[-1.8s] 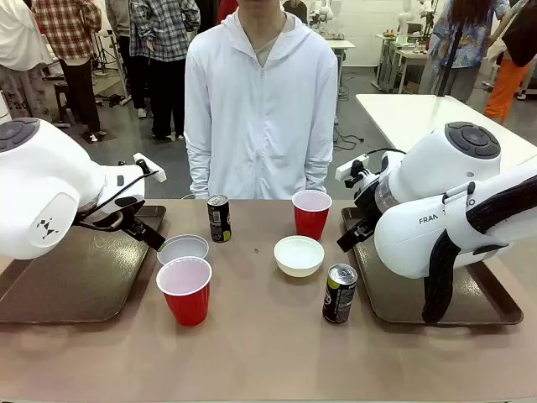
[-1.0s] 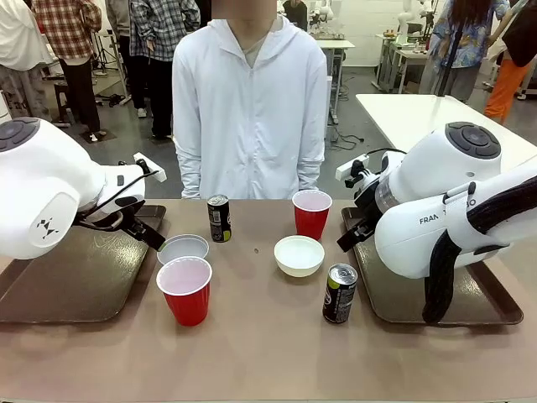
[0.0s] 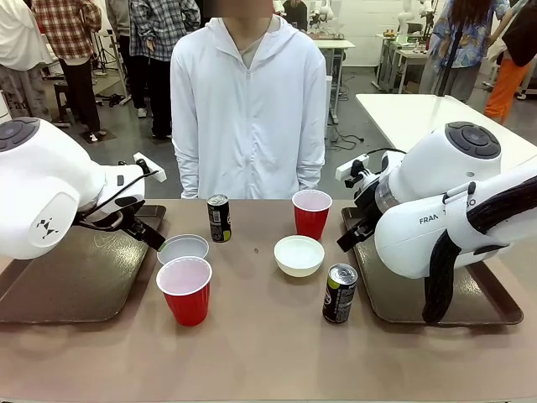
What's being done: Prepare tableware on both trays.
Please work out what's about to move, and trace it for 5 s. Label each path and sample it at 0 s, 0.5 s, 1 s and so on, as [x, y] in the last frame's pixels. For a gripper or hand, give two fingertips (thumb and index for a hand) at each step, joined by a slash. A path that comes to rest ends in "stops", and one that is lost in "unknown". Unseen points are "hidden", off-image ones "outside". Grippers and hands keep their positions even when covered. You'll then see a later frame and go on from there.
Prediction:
red plastic cup: [311, 215] [311, 215] [311, 215] [311, 215] [311, 215] [311, 215] [311, 215] [311, 215] [311, 215] [311, 215] [303, 207]
hand on the right: outside outside outside outside outside outside outside outside outside [287, 189]/[312, 194] [284, 197]/[326, 209]
robot's left gripper: [162, 248]/[134, 230] [150, 233]/[123, 212] [111, 228]/[83, 206] [113, 227]/[88, 215] [69, 210]/[52, 219] [21, 220]/[6, 235] stops
robot's right gripper: [370, 228]/[342, 247] [392, 212]/[362, 234] [407, 227]/[373, 254] [403, 232]/[374, 239] [443, 234]/[432, 221] [491, 262]/[478, 245] [525, 269]/[511, 251] stops

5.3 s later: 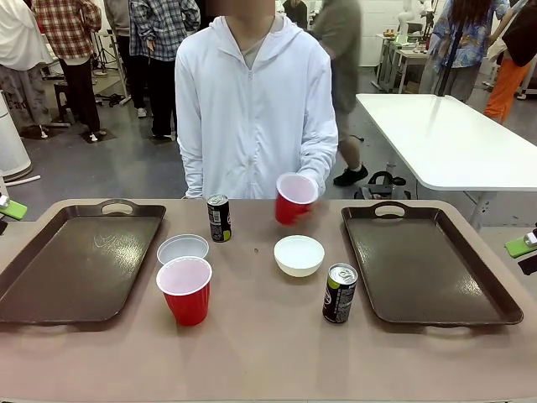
red plastic cup: [295, 198] [245, 91] [247, 84] [306, 146] [424, 206] [430, 215] stops
light grey bowl: [183, 254] [183, 254] [183, 254] [183, 254] [183, 254] [183, 254] [183, 254] [185, 254] [169, 239] [149, 221] [128, 224]
hand on the right: [279, 191]/[313, 210] [258, 90]/[223, 109] [266, 86]/[232, 96] [304, 136]/[320, 144] [400, 200]/[442, 207] [401, 212]/[445, 214] outside outside outside outside outside
robot's left gripper: [23, 217]/[6, 231] [47, 209]/[19, 213] [115, 193]/[76, 184] [165, 228]/[129, 222] [168, 230]/[133, 225] [177, 247]/[143, 241] [177, 251]/[158, 246] [166, 252]/[163, 252] [161, 248]/[160, 247] [123, 214]/[122, 214] [71, 222]/[70, 222]

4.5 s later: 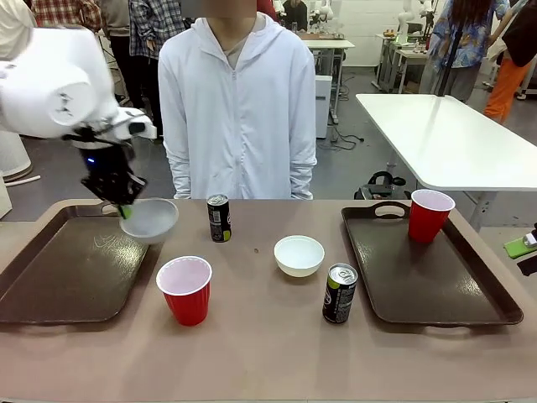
light grey bowl: [149, 221] [128, 224] [107, 227] [84, 233] [55, 252] [52, 265] [25, 279] [17, 280] [50, 268] [92, 262] [97, 266]
black soda can: [219, 218] [219, 218] [219, 218] [216, 217] [201, 213] [141, 213] [91, 220] [86, 223] stops
hand on the left: outside outside outside [229, 179]/[206, 195] [215, 191]/[198, 200] [153, 201]/[133, 204] [101, 210]/[75, 212] outside outside outside outside
robot's left gripper: [123, 214]/[122, 214] [71, 222]/[70, 222] [66, 225]/[65, 225] [61, 230]/[60, 230] [9, 249]/[8, 249] [32, 259]/[31, 259] outside outside [33, 259]/[32, 259] [76, 256]/[75, 256] [73, 264]/[70, 263]

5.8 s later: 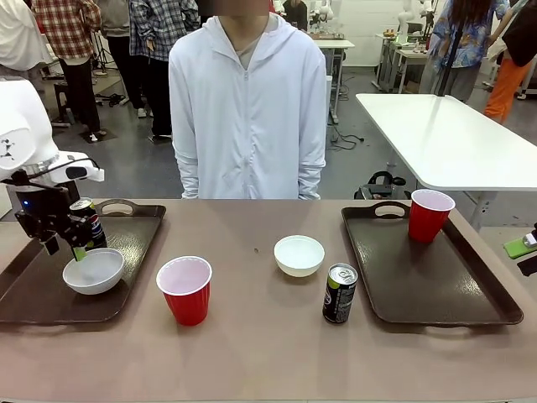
black soda can: [339, 293] [339, 293] [339, 293] [339, 293] [339, 293] [339, 293] [339, 293] [331, 254] [309, 204] [278, 148] [246, 91]
hand on the right: outside outside outside [300, 186]/[302, 191] [305, 210]/[314, 216] [313, 250]/[333, 257] [321, 290]/[352, 298] [316, 249]/[348, 261] [300, 199]/[320, 211] [277, 143]/[277, 151] [255, 88]/[234, 91]
robot's left gripper: [80, 257]/[54, 252] [68, 236]/[30, 230] [67, 232]/[28, 227] [67, 229]/[28, 225] [30, 195]/[8, 213] outside outside stops
robot's right gripper: [521, 270]/[507, 252] [521, 270]/[507, 252] [521, 270]/[507, 252] [521, 270]/[507, 252] [522, 270]/[507, 252] [518, 263]/[481, 253] [495, 248]/[448, 243] [500, 247]/[454, 240] [477, 246]/[431, 249] [408, 204]/[360, 199] [382, 189]/[336, 183]

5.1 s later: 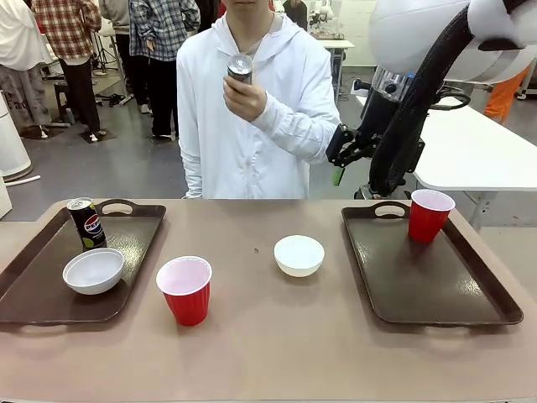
black soda can: [240, 80] [316, 170] [388, 228] stops
hand on the left: outside outside outside outside outside outside outside outside [190, 174]/[187, 183] [195, 212]/[177, 229] [201, 261]/[165, 287]
hand on the right: [250, 77]/[225, 79] [310, 165]/[314, 167] [356, 221]/[378, 219] [317, 191]/[329, 192] outside outside outside outside outside outside outside
robot's right gripper: [382, 190]/[337, 183] [433, 220]/[386, 217] [457, 239]/[410, 234] [427, 224]/[381, 218] [358, 199]/[316, 189] [350, 196]/[310, 185] [333, 211]/[294, 203] [327, 223]/[289, 217] [330, 236]/[293, 232] [331, 251]/[304, 249] [327, 255]/[309, 253]

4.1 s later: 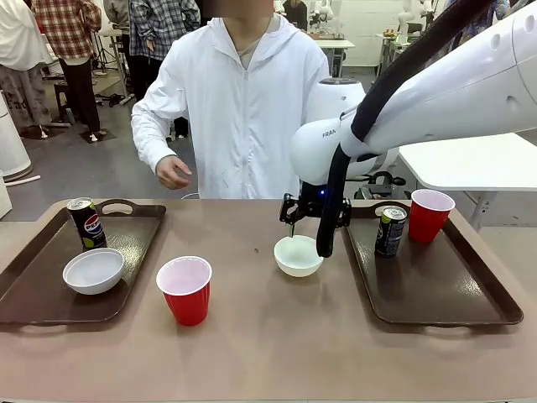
white bowl: [299, 256] [299, 256] [299, 256] [296, 254] [325, 243] [379, 231] [432, 233] [430, 235] [430, 246] [430, 261] [430, 267]
red plastic cup: [185, 290] [186, 291] [187, 291] [192, 184] [210, 93] [190, 109] [129, 186] [122, 217] stops
hand on the left: [190, 174]/[187, 183] [196, 222]/[175, 241] [202, 270]/[163, 298] [193, 169]/[180, 195] [192, 93]/[218, 108] [180, 109]/[192, 120] [144, 173]/[109, 188] [144, 203]/[116, 208] [139, 180]/[143, 186] outside outside
robot's right gripper: [330, 239]/[292, 236] [326, 252]/[310, 250] [325, 256]/[310, 254] [319, 254]/[318, 254] [340, 230]/[339, 230] [425, 233]/[423, 233] [457, 231]/[455, 231] [451, 229]/[450, 229] [460, 245]/[458, 245] [458, 260]/[456, 260] [460, 261]/[443, 260]

